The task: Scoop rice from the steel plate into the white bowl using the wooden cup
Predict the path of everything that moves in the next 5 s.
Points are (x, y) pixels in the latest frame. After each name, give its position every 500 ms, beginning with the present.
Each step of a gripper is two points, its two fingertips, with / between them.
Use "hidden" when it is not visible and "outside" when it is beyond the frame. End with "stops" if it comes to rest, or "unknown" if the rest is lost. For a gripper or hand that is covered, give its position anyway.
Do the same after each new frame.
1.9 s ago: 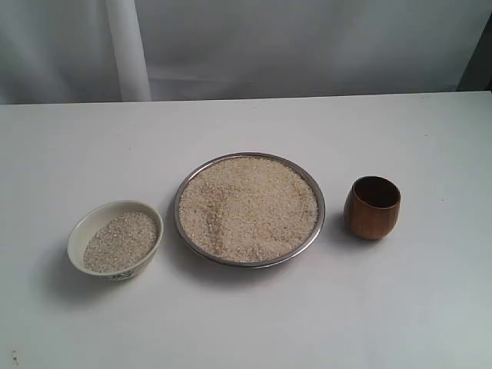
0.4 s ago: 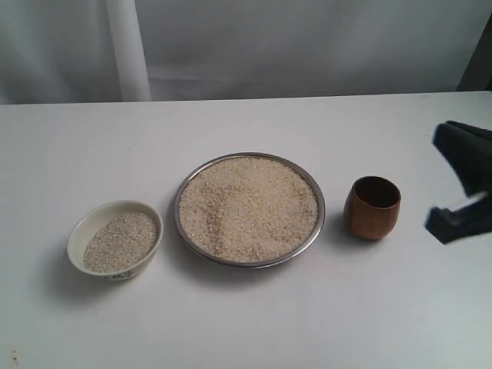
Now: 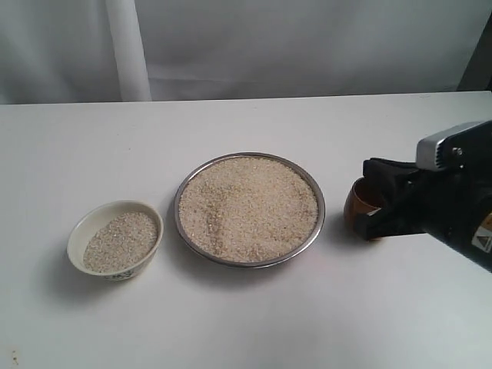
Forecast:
brown wooden cup: (372, 208) (372, 208) (372, 208) (372, 208) (372, 208) (372, 208) (372, 208) (372, 207) (373, 205) (371, 177) (367, 132)
robot's right gripper: (369, 165)/(369, 165) (375, 223)/(375, 223) (377, 244)/(377, 244) (364, 251)/(397, 240) (347, 253)/(412, 232) (342, 219)/(408, 203) (333, 205)/(394, 194) (333, 204)/(394, 194) (341, 202)/(387, 195) (338, 206)/(383, 194) (342, 167)/(377, 126)

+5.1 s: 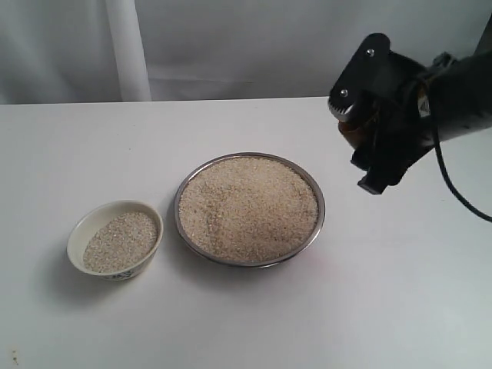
brown wooden cup: (366, 123) (316, 122) (297, 137) (294, 154) (287, 165) (274, 178) (256, 193) (246, 200) (237, 200) (230, 197) (224, 190)
steel plate of rice: (250, 210) (250, 210) (250, 210) (250, 210) (250, 210) (250, 210) (248, 211) (243, 213) stops
robot's right gripper: (359, 159)/(388, 110) (346, 146)/(341, 91) (323, 154)/(300, 112) (314, 172)/(289, 134) (307, 179)/(282, 142) (296, 192)/(272, 154) (270, 216)/(259, 171) (247, 226)/(248, 179) (240, 229)/(249, 184) (222, 228)/(241, 185) (209, 213)/(235, 174)

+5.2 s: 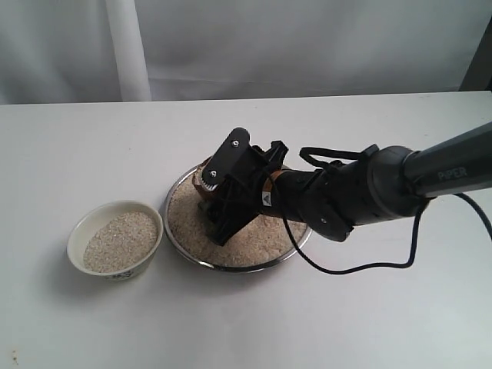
brown wooden cup: (221, 187) (216, 172) (176, 128) (137, 159) (135, 182) (135, 177) (132, 164) (127, 151) (151, 145) (232, 128) (277, 138)
robot's right gripper: (205, 205)/(232, 167) (203, 191)/(231, 153) (166, 154)/(194, 109) (134, 189)/(136, 134) (156, 195)/(135, 147) (151, 189)/(118, 147) (149, 173)/(109, 134) (145, 157)/(97, 125) (156, 172)/(125, 128) (258, 139)/(257, 85) (294, 162)/(281, 117)

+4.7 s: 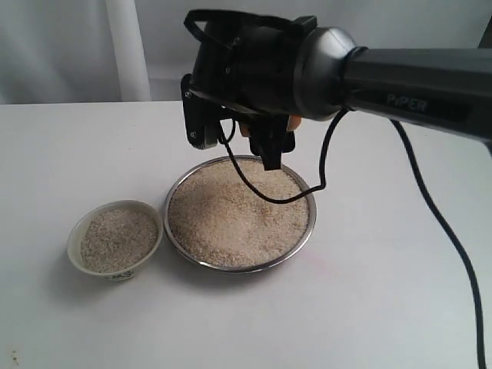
brown wooden cup: (268, 115) (283, 154) (273, 163) (255, 176) (236, 185) (227, 188) (221, 177) (208, 169) (179, 169) (144, 175) (136, 185)
robot's right gripper: (279, 136)/(273, 85) (297, 173)/(283, 130) (294, 182)/(279, 141) (265, 198)/(254, 156) (236, 211)/(234, 168) (227, 218)/(229, 173) (214, 209)/(228, 164) (204, 194)/(227, 152) (149, 192)/(163, 139) (153, 196)/(140, 144) (154, 204)/(125, 159)

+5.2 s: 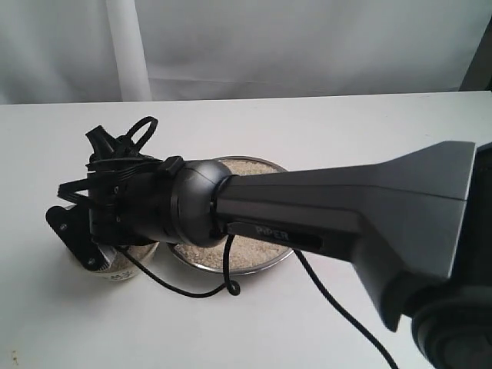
brown wooden cup: (134, 187) (132, 172) (133, 174) (134, 177) (142, 159) (207, 115) (274, 149) (276, 169) (268, 179) (252, 198) (246, 205)
robot's right gripper: (154, 203)/(122, 160) (148, 184)/(107, 147) (147, 169)/(98, 138) (145, 164)/(95, 134) (144, 206)/(133, 153) (239, 124)/(246, 70) (285, 169)/(266, 128) (291, 177)/(268, 138) (287, 193)/(262, 155) (273, 211)/(248, 173) (264, 223)/(244, 180)

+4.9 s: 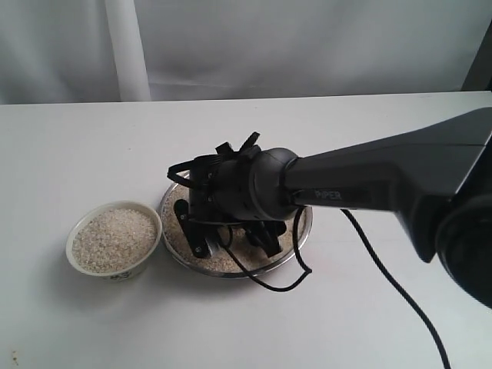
brown wooden cup: (248, 204) (238, 211) (233, 209) (229, 207) (228, 204) (224, 198) (215, 182) (207, 181) (174, 154) (158, 171) (141, 188)
robot's right gripper: (268, 221)/(247, 179) (246, 228)/(233, 182) (234, 227)/(233, 180) (227, 227)/(236, 181) (218, 225)/(236, 182) (215, 227)/(237, 185) (206, 210)/(232, 171) (195, 206)/(214, 161) (163, 178)/(173, 124) (154, 207)/(141, 154) (159, 208)/(133, 162)

